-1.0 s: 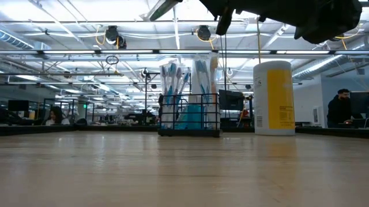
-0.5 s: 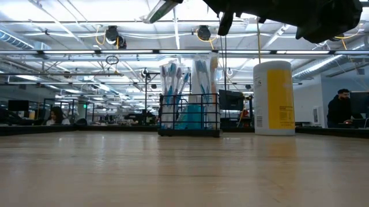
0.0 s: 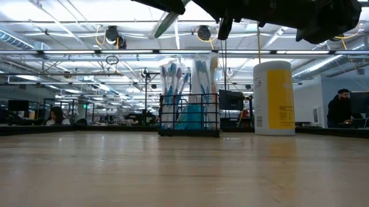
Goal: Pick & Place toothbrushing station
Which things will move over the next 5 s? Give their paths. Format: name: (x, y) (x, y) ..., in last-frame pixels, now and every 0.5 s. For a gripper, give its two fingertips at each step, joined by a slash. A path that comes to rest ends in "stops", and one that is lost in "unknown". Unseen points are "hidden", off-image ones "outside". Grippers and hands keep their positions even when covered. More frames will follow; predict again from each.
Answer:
wrapped pale green toothbrush: (180, 6) (194, 29) (225, 18) (210, 47) (213, 62) (213, 83) (213, 91) (212, 87) (211, 89) (211, 90) (212, 92)
robot's left gripper: (180, 12)/(183, 11) (174, 11)/(182, 9) outside outside outside stops
robot's right gripper: outside (187, 18)/(188, 20) (218, 10)/(219, 10) (204, 42)/(205, 42) (208, 55)/(209, 54) (205, 74)/(206, 74) (208, 84)/(211, 84) (206, 72)/(211, 73) (208, 55)/(213, 57) (213, 75)/(213, 75) (214, 86)/(214, 86)

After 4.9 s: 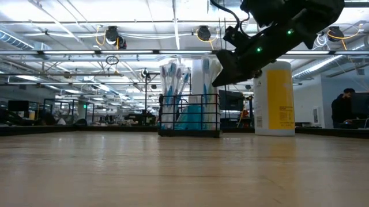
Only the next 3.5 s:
robot's left gripper: outside outside outside outside outside outside (49, 5)/(40, 3) (89, 45)/(85, 43)
robot's right gripper: (214, 87)/(214, 87) (214, 86)/(217, 86) (223, 72)/(226, 72) (261, 9)/(260, 14) (286, 7)/(282, 12) (305, 13)/(298, 18) (310, 24)/(303, 28) (310, 29)/(303, 32)

